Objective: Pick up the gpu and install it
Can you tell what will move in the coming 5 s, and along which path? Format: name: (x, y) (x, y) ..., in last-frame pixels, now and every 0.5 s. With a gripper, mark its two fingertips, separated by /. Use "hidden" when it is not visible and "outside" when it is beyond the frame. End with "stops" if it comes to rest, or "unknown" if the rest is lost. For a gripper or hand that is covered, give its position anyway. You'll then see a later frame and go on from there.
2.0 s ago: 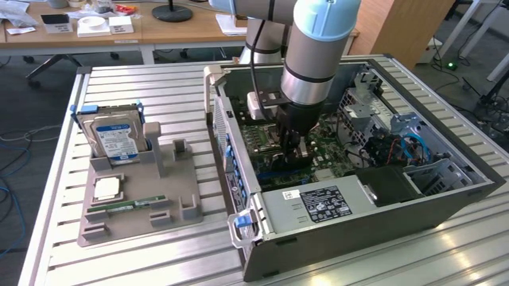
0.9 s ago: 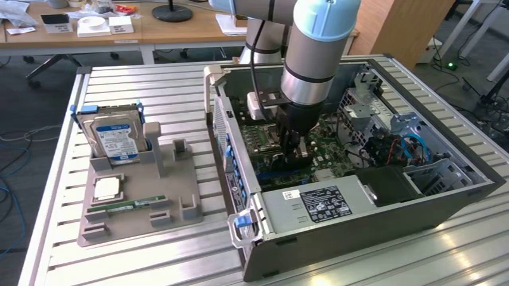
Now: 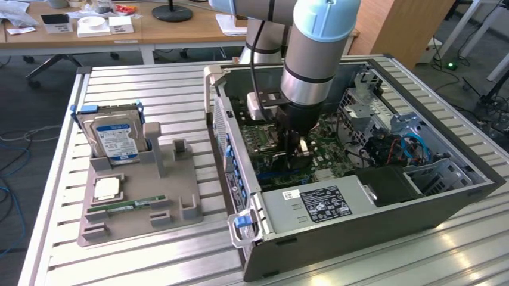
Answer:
gripper: (281, 154)/(287, 170) (281, 152)/(288, 170) (281, 150)/(288, 168) (282, 149)/(289, 168) (283, 146)/(290, 164) (284, 142)/(291, 160) (285, 137)/(292, 155) (286, 132)/(294, 151) (288, 127)/(295, 146) (288, 124)/(297, 142) (289, 123)/(297, 142)

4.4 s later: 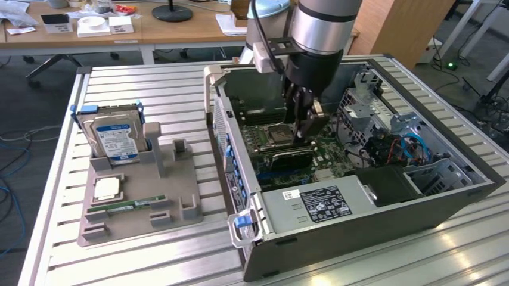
gripper: (288, 124)/(296, 143) (289, 123)/(297, 142) (289, 123)/(297, 142) (289, 123)/(297, 142) (289, 123)/(297, 142) (289, 125)/(296, 141) (291, 130)/(294, 137) (292, 133)/(292, 133) (292, 133)/(292, 133) (292, 134)/(292, 134) (291, 137)/(291, 137)

